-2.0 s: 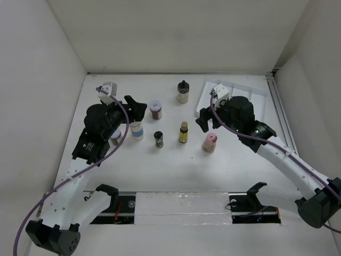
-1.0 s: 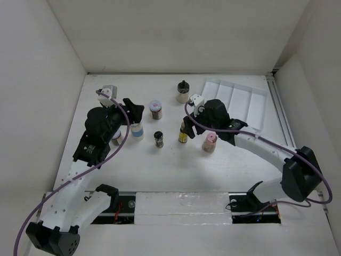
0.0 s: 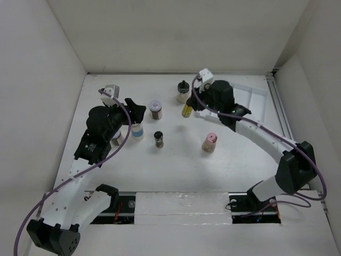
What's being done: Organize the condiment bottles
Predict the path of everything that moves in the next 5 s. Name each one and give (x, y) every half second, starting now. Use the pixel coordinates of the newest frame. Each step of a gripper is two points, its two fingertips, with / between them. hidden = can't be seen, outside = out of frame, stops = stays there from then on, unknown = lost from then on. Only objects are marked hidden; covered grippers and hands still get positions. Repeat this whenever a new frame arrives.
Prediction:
yellow-labeled bottle: (189, 107) (206, 86) (216, 80) (216, 79) (215, 77) (215, 77) (215, 77) (215, 77) (215, 77) hidden hidden
pink-capped shaker: (210, 142) (210, 142) (210, 142) (210, 142) (210, 142) (210, 142) (210, 142) (206, 141) (205, 129) (209, 96) (210, 88)
robot's right gripper: (188, 100)/(193, 97) (218, 64)/(223, 63) (216, 71)/(221, 70) (212, 70)/(220, 69) (212, 70)/(228, 67) (202, 112)/(219, 106) (206, 143)/(221, 136) (206, 142)/(213, 138) (204, 130)/(212, 125) (209, 89)/(218, 87) (210, 89)/(217, 87)

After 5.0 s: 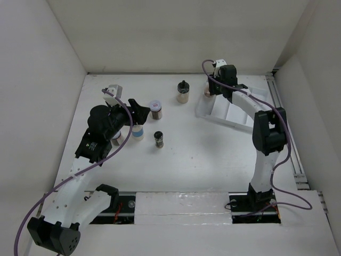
clear jar with black spout lid: (183, 92) (183, 92) (183, 92) (183, 92) (184, 93) (205, 87) (207, 100) (207, 102) stops
robot's left gripper: (135, 107)/(149, 108) (135, 107)/(149, 108) (135, 107)/(149, 108) (134, 107)/(148, 108) (134, 107)/(148, 108) (134, 107)/(148, 108) (134, 107)/(148, 108) (134, 107)/(148, 108) (112, 106)/(129, 101) stops
robot's right gripper: (210, 89)/(217, 88) (209, 90)/(217, 88) (207, 85)/(219, 82) (178, 94)/(191, 85) (180, 89)/(189, 84) (202, 83)/(213, 79) (205, 95)/(215, 91) (203, 99)/(214, 96) (184, 99)/(199, 91) (155, 145)/(162, 131) (153, 140)/(157, 133)

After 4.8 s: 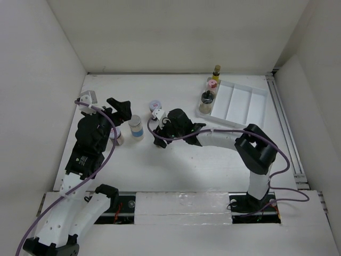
small black-capped spice bottle: (159, 139) (173, 122) (227, 76) (232, 85) (228, 83) (226, 86) (227, 86) hidden (227, 86) stops
blue-labeled shaker with silver lid: (136, 127) (136, 127) (136, 127) (136, 127) (136, 127) (136, 127) (136, 127) (136, 127) (136, 127) (165, 108) (202, 83)
robot's right gripper: (154, 143)/(159, 134) (162, 116)/(168, 110) (226, 72)/(235, 70) (229, 80)/(236, 80) (225, 79)/(232, 79) (223, 82)/(230, 82) (223, 86)/(234, 85) (183, 84)/(195, 73) (137, 129)/(141, 114) (128, 126)/(131, 116) (175, 84)/(183, 74)

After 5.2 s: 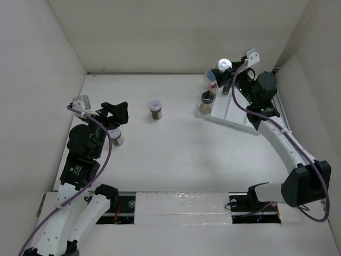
blue-labeled shaker with silver lid: (217, 72) (223, 84) (224, 94) (224, 101) stops
dark sauce jar with white lid: (156, 109) (156, 109) (156, 109) (156, 109) (156, 109) (156, 109) (163, 107) (206, 94) (249, 81) (248, 89) (243, 90)
robot's right gripper: (211, 69)/(223, 62) (223, 90)/(233, 88) (219, 93)/(231, 92) (220, 84)/(235, 82) (159, 101)/(171, 91) (150, 111)/(160, 101) (150, 109)/(158, 102) (181, 73)/(191, 65) (248, 66)/(261, 66) (243, 83)/(254, 84) (239, 82)/(250, 83)

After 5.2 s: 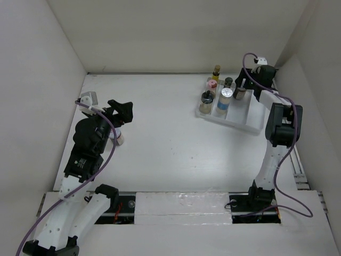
brown sauce jar with white lid: (116, 137) (116, 137) (116, 137) (116, 137) (119, 139) (173, 97) (232, 82) (244, 100) (239, 107) stops
robot's left gripper: (113, 106)/(131, 102) (113, 106)/(130, 102) (95, 110)/(112, 104) (95, 111)/(112, 105) (96, 111)/(113, 105) (100, 109)/(117, 104) (123, 109)/(141, 107) (125, 109)/(144, 108) stops
robot's right gripper: (236, 80)/(248, 81) (241, 56)/(243, 56) (137, 117)/(143, 105) (110, 137)/(114, 122) (108, 140)/(112, 129) (141, 113)/(147, 103) (243, 70)/(256, 69) (239, 94)/(250, 96) (235, 99)/(246, 101) (234, 97)/(248, 100) (237, 74)/(257, 73)

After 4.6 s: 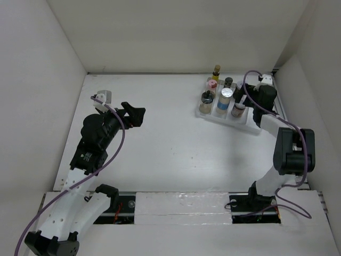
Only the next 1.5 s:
robot's left gripper: (126, 109)/(144, 108) (124, 109)/(143, 108) (116, 107)/(135, 106) (116, 107)/(135, 106)
robot's right gripper: (236, 94)/(251, 97) (221, 76)/(239, 71) (157, 123)/(167, 107) (157, 143)/(166, 130)

